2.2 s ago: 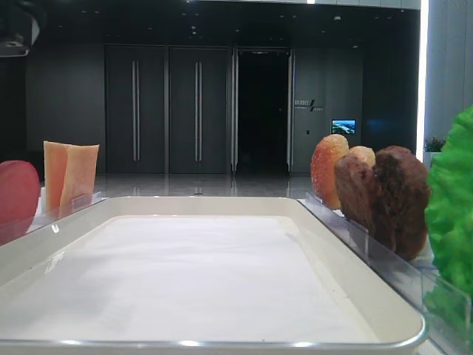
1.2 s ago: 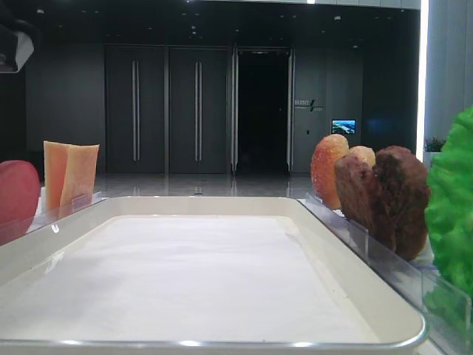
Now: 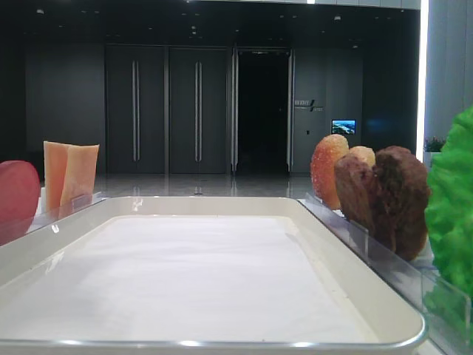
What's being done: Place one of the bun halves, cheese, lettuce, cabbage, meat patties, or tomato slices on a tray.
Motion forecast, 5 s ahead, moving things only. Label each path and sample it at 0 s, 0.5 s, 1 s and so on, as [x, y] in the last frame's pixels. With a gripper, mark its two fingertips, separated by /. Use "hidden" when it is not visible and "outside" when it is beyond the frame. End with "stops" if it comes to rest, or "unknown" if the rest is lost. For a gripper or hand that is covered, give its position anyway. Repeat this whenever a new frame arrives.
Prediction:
toasted bottom bun half: hidden hidden [141, 186] [166, 199] [198, 217] [204, 222] [203, 232] [193, 249] [182, 266] [175, 277] [175, 277]
robot's left gripper: outside outside/[9, 97] [114, 160]/[134, 150] [155, 187]/[173, 176] [185, 200]/[203, 188] [194, 206]/[211, 194] [196, 217]/[212, 205] [182, 227]/[216, 204] [134, 240]/[186, 214] [105, 209]/[158, 185] [39, 148]/[102, 128]

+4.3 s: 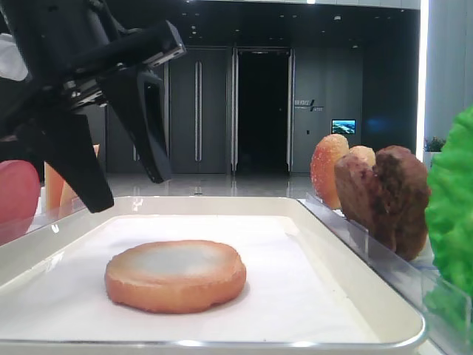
robot's left gripper: [112, 220]/[164, 196] [59, 175]/[114, 156] [0, 113]/[69, 97] [3, 90]/[68, 77] outside/[39, 72] outside outside outside outside outside outside

